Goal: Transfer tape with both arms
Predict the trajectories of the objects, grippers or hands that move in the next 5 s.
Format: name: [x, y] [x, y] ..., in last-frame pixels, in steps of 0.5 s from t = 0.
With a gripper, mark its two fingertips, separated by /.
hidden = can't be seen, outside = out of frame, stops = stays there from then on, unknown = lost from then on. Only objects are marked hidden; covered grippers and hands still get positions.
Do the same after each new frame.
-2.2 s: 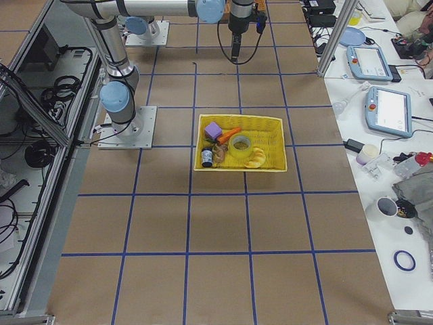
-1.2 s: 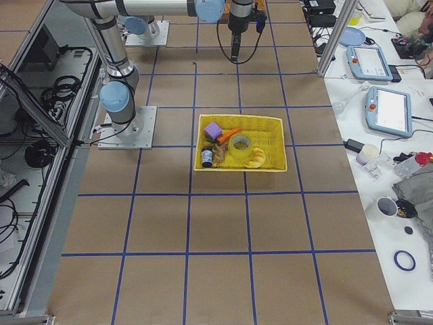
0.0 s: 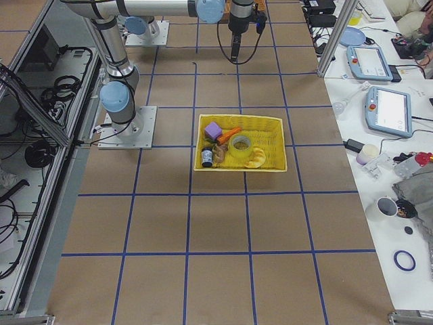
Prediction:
yellow tape roll: [240, 146] [240, 146] [240, 146] [240, 146] [240, 146] [240, 146] [246, 141] [248, 130] [238, 104] [229, 78] [218, 61]
robot's right gripper: [234, 47]/[233, 61] [238, 51]/[235, 65] [254, 88]/[247, 101] [256, 123]/[245, 134] [252, 133]/[241, 143] [249, 139]/[242, 145] [252, 138]/[250, 141] [260, 121]/[258, 123] [256, 80]/[253, 82] [238, 59]/[236, 61] [225, 56]/[223, 57]

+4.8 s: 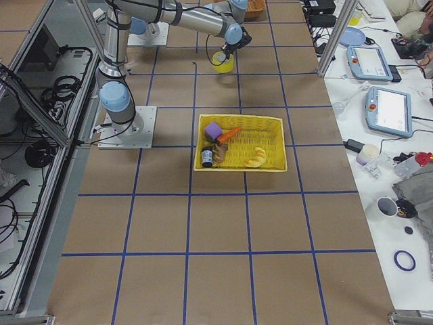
robot's left gripper: outside/[235, 4] outside/[235, 4] outside/[234, 4] [230, 4]/[230, 12] [224, 28]/[224, 37] [215, 45]/[214, 55] [215, 53]/[215, 62] [219, 57]/[219, 60] [231, 41]/[231, 43] [239, 14]/[238, 16] outside
robot's right gripper: [230, 57]/[227, 58] [223, 55]/[220, 57] [237, 47]/[226, 54] [251, 59]/[243, 69] [250, 71]/[244, 82] [250, 71]/[248, 83] [249, 69]/[250, 81] [248, 69]/[249, 81] [247, 69]/[248, 81] [247, 69]/[248, 81] [241, 65]/[245, 77]

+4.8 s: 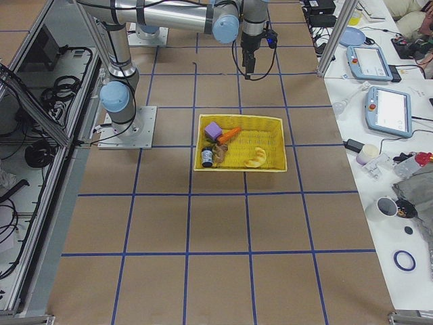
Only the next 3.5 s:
robot's left gripper: [237, 3]/[237, 4] outside [230, 1]/[229, 2] outside/[235, 1] outside outside outside outside
robot's right gripper: [244, 67]/[247, 79] [237, 61]/[241, 74] [233, 56]/[237, 69] stops

